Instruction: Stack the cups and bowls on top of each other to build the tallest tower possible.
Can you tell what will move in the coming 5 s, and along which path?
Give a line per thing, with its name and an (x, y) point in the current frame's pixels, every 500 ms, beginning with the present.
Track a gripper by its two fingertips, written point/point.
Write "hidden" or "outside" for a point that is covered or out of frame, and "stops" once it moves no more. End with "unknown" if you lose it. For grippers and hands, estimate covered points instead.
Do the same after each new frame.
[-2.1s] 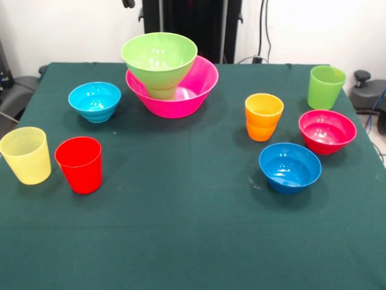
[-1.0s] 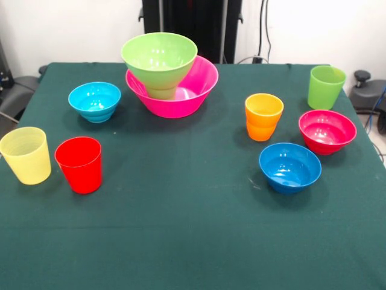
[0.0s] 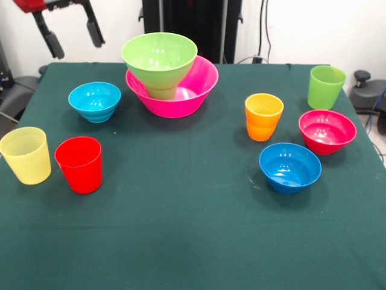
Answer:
robot gripper: (59, 57)/(100, 46) (57, 80)/(96, 68) (33, 91)/(72, 79) (7, 89)/(47, 73) (5, 94)/(45, 78) (14, 105)/(55, 91) (23, 111)/(63, 96) (4, 118)/(45, 103) (0, 118)/(32, 104) (0, 94)/(26, 79) outside

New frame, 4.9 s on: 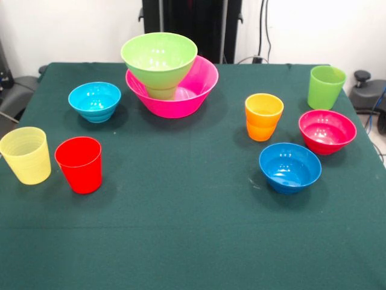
robot gripper: outside (0, 70)/(17, 51) (22, 79)/(51, 60) (40, 80)/(66, 61) (38, 91)/(65, 72) (43, 110)/(71, 91) (44, 122)/(71, 105) (28, 127)/(58, 109) (10, 127)/(43, 109) (0, 126)/(32, 107) (3, 130)/(35, 112)

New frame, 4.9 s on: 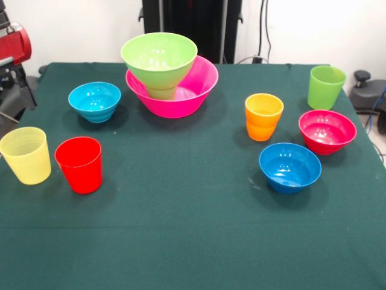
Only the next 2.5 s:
red cup: (80, 164) (80, 164) (80, 164) (80, 164) (80, 164) (89, 161)
robot gripper: (0, 127)/(32, 109) (13, 140)/(46, 122) (20, 146)/(52, 127) (26, 149)/(57, 131) (50, 163)/(78, 144) (78, 173)/(102, 153)

